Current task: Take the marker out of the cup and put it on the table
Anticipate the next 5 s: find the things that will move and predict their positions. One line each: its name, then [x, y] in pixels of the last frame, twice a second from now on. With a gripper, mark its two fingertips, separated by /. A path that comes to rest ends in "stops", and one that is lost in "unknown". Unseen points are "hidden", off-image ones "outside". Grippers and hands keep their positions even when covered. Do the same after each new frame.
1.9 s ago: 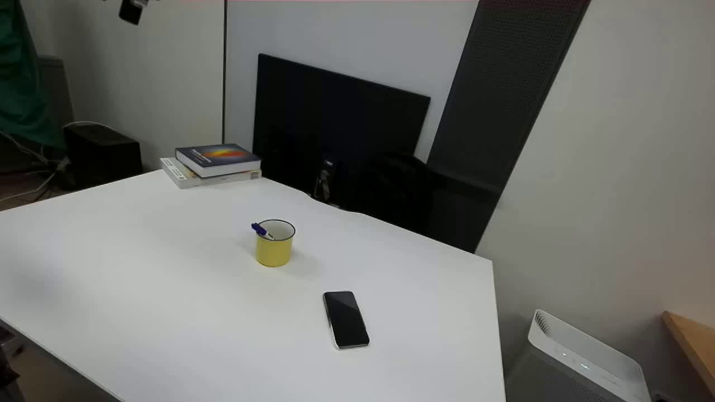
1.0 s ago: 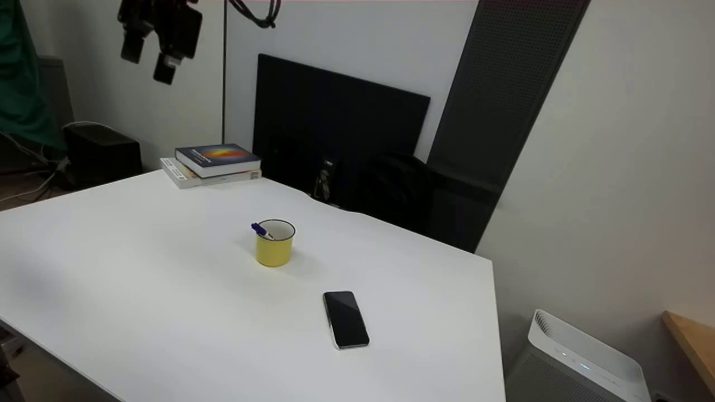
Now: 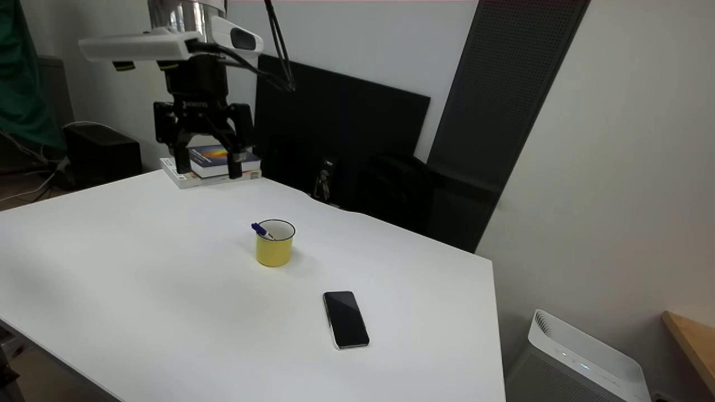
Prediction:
gripper: [235, 176]/[188, 172] [236, 176]/[188, 172] [280, 176]/[233, 175] [338, 172]/[297, 173] [339, 167]/[303, 170] [315, 172]/[280, 177] [300, 181]/[265, 186] [290, 194]/[255, 199] [284, 205]/[248, 210] [287, 212]/[251, 216] [287, 211]/[250, 216]

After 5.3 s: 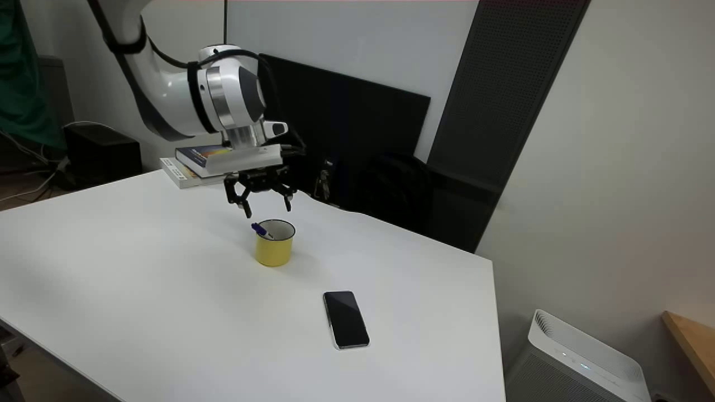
white marker with blue cap: [268, 236] [268, 236] [268, 236] [269, 236] [271, 236] [275, 232] [274, 231] [276, 220] [279, 207] [275, 199] [255, 203]
gripper: [288, 209]/[251, 216] [279, 209]/[243, 219] [278, 217]/[243, 232] [276, 220]/[248, 233] [269, 228]/[257, 233] [269, 225]/[262, 229] [270, 221]/[263, 224] [270, 215]/[263, 218] [278, 198]/[271, 201] [275, 181]/[268, 183] [258, 190]/[249, 190]

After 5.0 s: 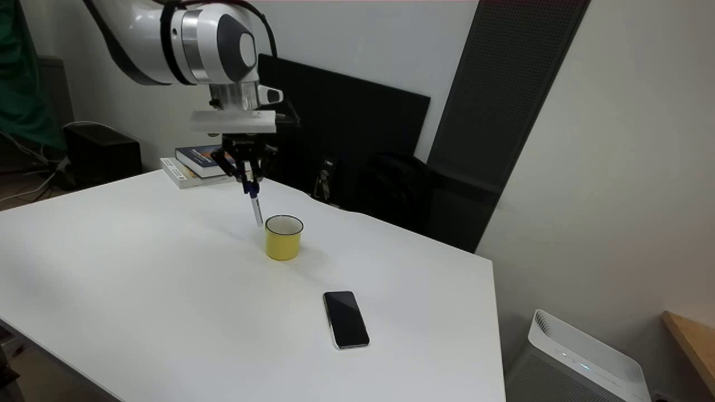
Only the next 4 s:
white marker with blue cap: [255, 203] [229, 243] [229, 274] [243, 282] [242, 294] [241, 305] stops
gripper: [258, 190]/[249, 190] [231, 233]/[222, 231] [233, 270]/[224, 266] [250, 286]/[242, 283] [247, 321]/[237, 320] [251, 331]/[233, 330] [272, 303]/[234, 302] [279, 267]/[243, 261] [266, 258]/[233, 247]

